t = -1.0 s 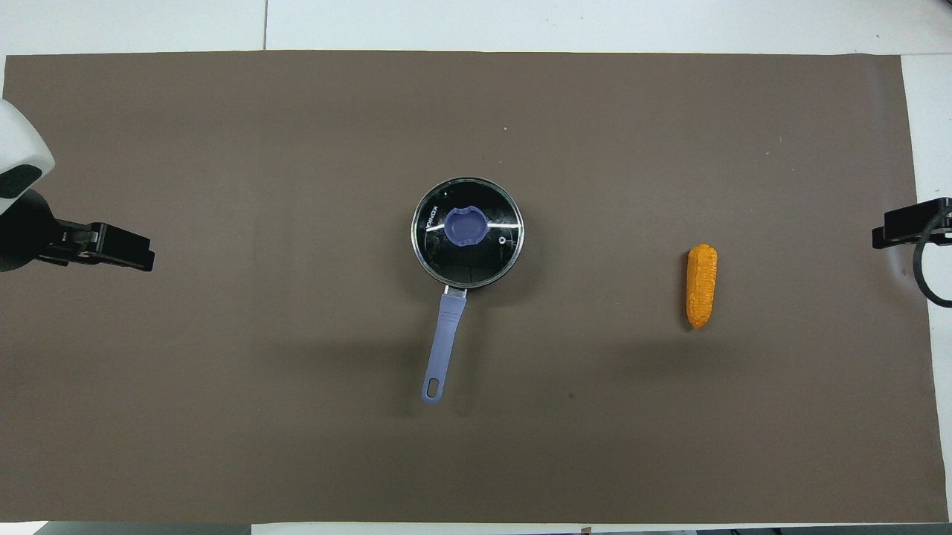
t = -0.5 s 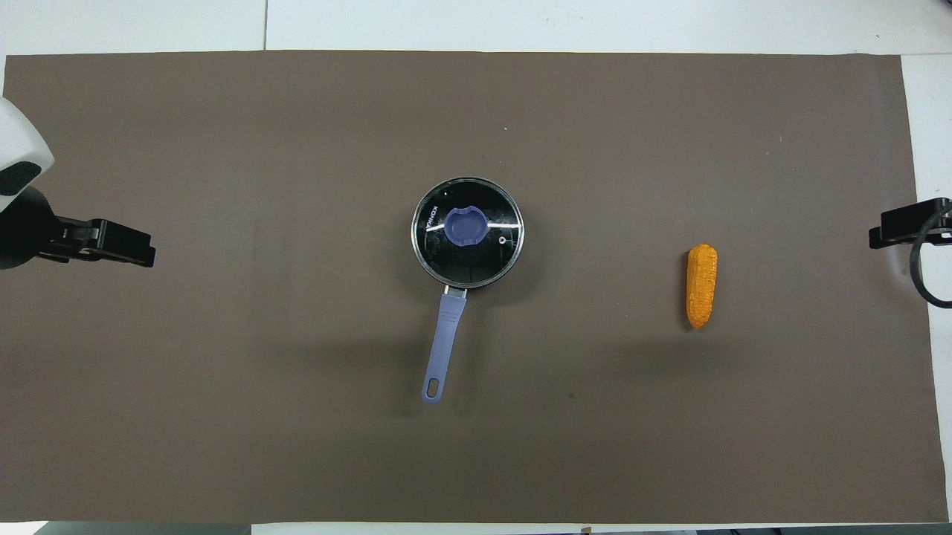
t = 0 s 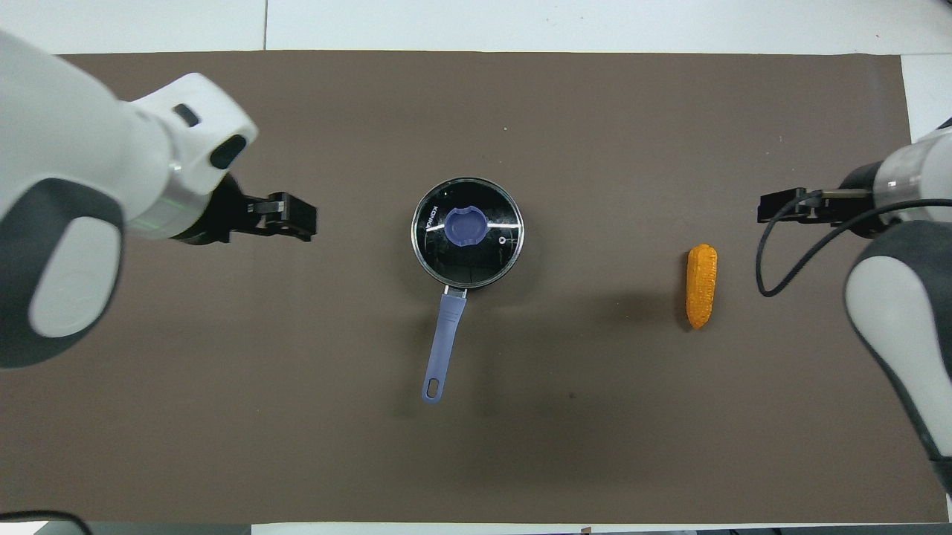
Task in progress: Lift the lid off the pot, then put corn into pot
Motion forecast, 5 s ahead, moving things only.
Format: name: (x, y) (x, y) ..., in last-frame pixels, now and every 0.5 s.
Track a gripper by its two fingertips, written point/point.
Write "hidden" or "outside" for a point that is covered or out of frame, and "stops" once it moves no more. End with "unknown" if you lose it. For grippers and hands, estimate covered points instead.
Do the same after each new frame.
orange corn cob: (701, 285) (701, 285) (701, 285) (701, 285) (702, 285) (717, 277) (731, 270) (730, 264) (721, 261) (716, 260) (711, 260)
robot's left gripper: (300, 231)/(225, 233) (467, 207)/(403, 211) (473, 206)/(413, 209) (484, 208)/(424, 210) (491, 212)/(432, 211) (492, 213)/(433, 213) (500, 224)/(442, 222) (497, 227)/(439, 226) (497, 228)/(439, 227) (489, 228)/(445, 227) (487, 227)/(445, 226)
robot's right gripper: (830, 218)/(762, 215) (754, 274)/(699, 269) (726, 281)/(674, 273) (721, 281)/(674, 274) (714, 285)/(675, 279) (709, 286)/(687, 283) (741, 269)/(715, 267) (735, 265)/(708, 264) (728, 264)/(701, 263) (724, 263)/(698, 263) (720, 261)/(693, 261)

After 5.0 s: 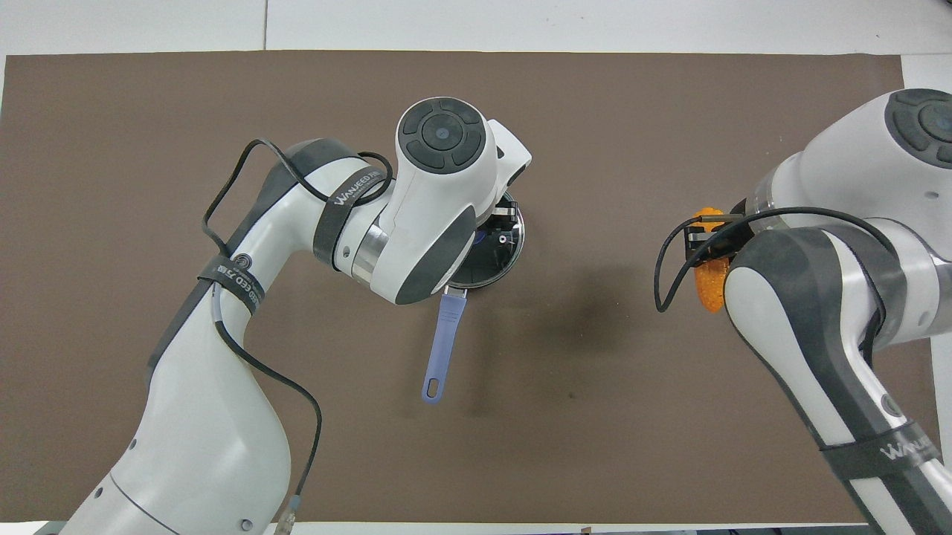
glass lid with blue knob: (467, 232) (445, 225) (260, 198) (153, 217) (163, 244) (169, 250) stops
orange corn cob: (711, 260) (674, 248) (554, 252) (470, 247) stops
robot's left gripper: (486, 226)/(445, 226) (462, 216)/(416, 217) (274, 184)/(227, 181) (150, 211)/(109, 205) (167, 243)/(130, 236) (173, 248)/(136, 241) (176, 252)/(140, 244) (177, 249)/(125, 238) (150, 211)/(91, 201) (124, 212)/(51, 211) (127, 249)/(49, 250)
robot's right gripper: (720, 261)/(693, 261) (683, 250)/(657, 248) (579, 249)/(554, 247) (476, 252)/(452, 250) (480, 241)/(454, 238) (530, 238)/(472, 230) (782, 229)/(702, 227) (893, 259)/(805, 258) (917, 253)/(831, 246) stops

